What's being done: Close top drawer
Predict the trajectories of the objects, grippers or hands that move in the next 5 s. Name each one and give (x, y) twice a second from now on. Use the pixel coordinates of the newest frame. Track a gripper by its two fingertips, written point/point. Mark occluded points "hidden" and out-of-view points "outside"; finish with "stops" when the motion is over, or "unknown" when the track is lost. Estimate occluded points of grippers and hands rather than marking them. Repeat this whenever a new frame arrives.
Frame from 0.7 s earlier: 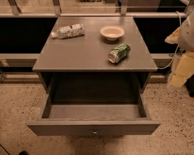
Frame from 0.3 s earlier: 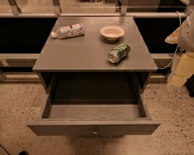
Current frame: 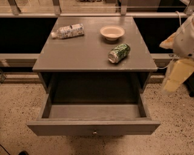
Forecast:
gray top drawer: (95, 104) (95, 104) (95, 104) (95, 104) (95, 104) (95, 104) (95, 104) (95, 104) (95, 104) (95, 103) (95, 100)
robot gripper with yellow fingers: (160, 45)/(165, 93) (143, 61)/(148, 109) (135, 69)/(140, 117) (131, 80)/(136, 119) (127, 104)/(129, 120) (126, 113)/(127, 118) (125, 115)/(126, 120) (121, 123)/(121, 127) (117, 131)/(118, 135) (115, 134)/(115, 136) (112, 128)/(112, 131)

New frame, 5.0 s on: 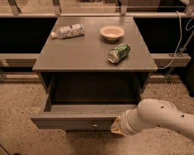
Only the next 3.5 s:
gray top drawer: (95, 100) (95, 96) (95, 92) (95, 88) (95, 87) (96, 83) stops
robot gripper with yellow fingers: (112, 128)/(112, 131) (111, 122)/(111, 124) (109, 115)/(110, 117) (109, 110)/(109, 113) (106, 106)/(107, 108) (103, 100)/(103, 102) (100, 97)/(101, 99) (99, 97)/(99, 98)

